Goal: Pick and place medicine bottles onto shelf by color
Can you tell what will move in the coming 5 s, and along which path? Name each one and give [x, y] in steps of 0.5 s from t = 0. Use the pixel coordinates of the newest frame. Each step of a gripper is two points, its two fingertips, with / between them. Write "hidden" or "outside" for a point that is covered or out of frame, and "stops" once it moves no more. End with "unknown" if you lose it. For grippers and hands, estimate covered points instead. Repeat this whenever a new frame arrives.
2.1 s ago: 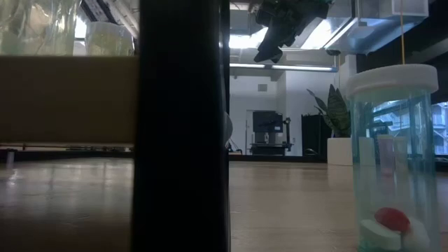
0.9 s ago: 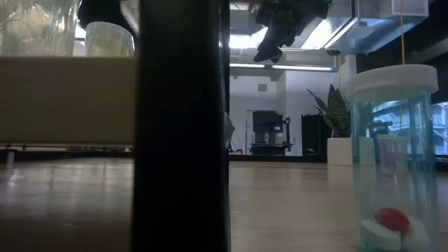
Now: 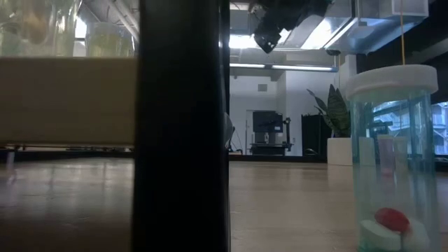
robot's left gripper: [68, 16]/outside [23, 1]/outside outside outside outside outside outside outside [16, 37]/outside [28, 67]/outside [16, 83]/outside
robot's right gripper: [266, 16]/[256, 32] [271, 1]/[257, 19] outside/[255, 15] outside/[255, 11] [264, 9]/[251, 25] [261, 23]/[250, 36] stops

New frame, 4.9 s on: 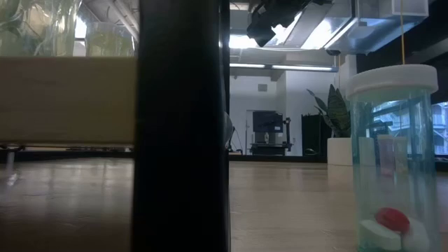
robot's left gripper: [16, 80]/outside [18, 87]/outside [7, 45]/outside outside [97, 65]/[41, 46] [91, 81]/[29, 65] [74, 91]/[5, 76] [42, 96]/outside [15, 95]/outside outside [24, 92]/outside

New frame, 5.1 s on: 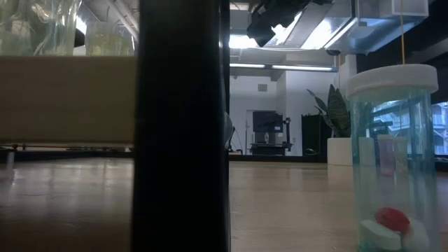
robot's left gripper: [22, 92]/outside [10, 92]/outside outside outside [5, 90]/outside [75, 48]/[42, 25] [117, 55]/[106, 45] [128, 58]/[117, 51] [134, 60]/[127, 54] [131, 61]/[122, 53] [130, 60]/[117, 52]
robot's right gripper: [261, 22]/[250, 35] [261, 22]/[250, 35] [261, 22]/[250, 35] [261, 22]/[250, 35] [258, 21]/[248, 34] [286, 2]/[274, 17] [330, 12]/[322, 27] [365, 13]/[346, 35] [379, 13]/[351, 42] outside/[335, 20] [385, 7]/[340, 40]

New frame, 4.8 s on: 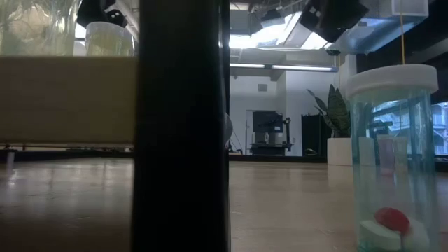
blue pill bottle with white cap: [395, 164] [395, 164] [395, 164] [395, 164] [395, 164] [395, 164] [392, 164] [394, 163] [390, 137] [354, 26] [288, 18]
robot's left gripper: [131, 61]/[120, 53] [131, 60]/[117, 52] [134, 57]/[120, 46] [135, 44]/[109, 22] [138, 37]/[110, 11] stops
robot's right gripper: outside/[331, 28] [391, 8]/[334, 43] outside/[358, 47] outside/[348, 83] outside/[340, 107] [447, 86]/[331, 95] [432, 113]/[322, 113] [402, 112]/[338, 113] [396, 101]/[337, 105] outside/[324, 9] [279, 5]/[277, 16]

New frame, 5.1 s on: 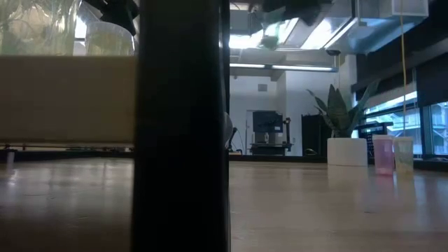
blue pill bottle with white cap: [274, 18] [225, 57] hidden hidden hidden hidden hidden hidden hidden hidden hidden
robot's left gripper: [136, 38]/[108, 12] [136, 38]/[108, 12] [137, 38]/[109, 12] [137, 38]/[109, 12] [137, 38]/[109, 12] [137, 38]/[109, 12] [137, 38]/[109, 12] [136, 38]/[109, 12] [159, 64]/[141, 45] [192, 104]/[188, 99] [203, 124]/[208, 124]
robot's right gripper: [266, 11]/[266, 22] [226, 53]/[229, 59] [199, 108]/[202, 110] [195, 136]/[199, 136] [195, 140]/[198, 140] [193, 138]/[197, 138] [191, 137]/[197, 138] [190, 111]/[196, 115] [215, 18]/[213, 32] outside outside

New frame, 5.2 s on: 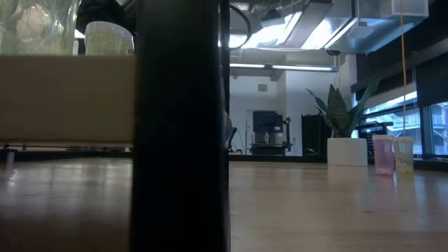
robot's left gripper: [200, 134]/[207, 136] [200, 141]/[206, 144] [199, 142]/[206, 143] [198, 145]/[201, 146] [199, 144]/[201, 145] [199, 144]/[201, 145] [199, 124]/[200, 123] [158, 78]/[154, 71] [84, 52]/[67, 36] [66, 73]/[46, 60] [66, 92]/[46, 83]

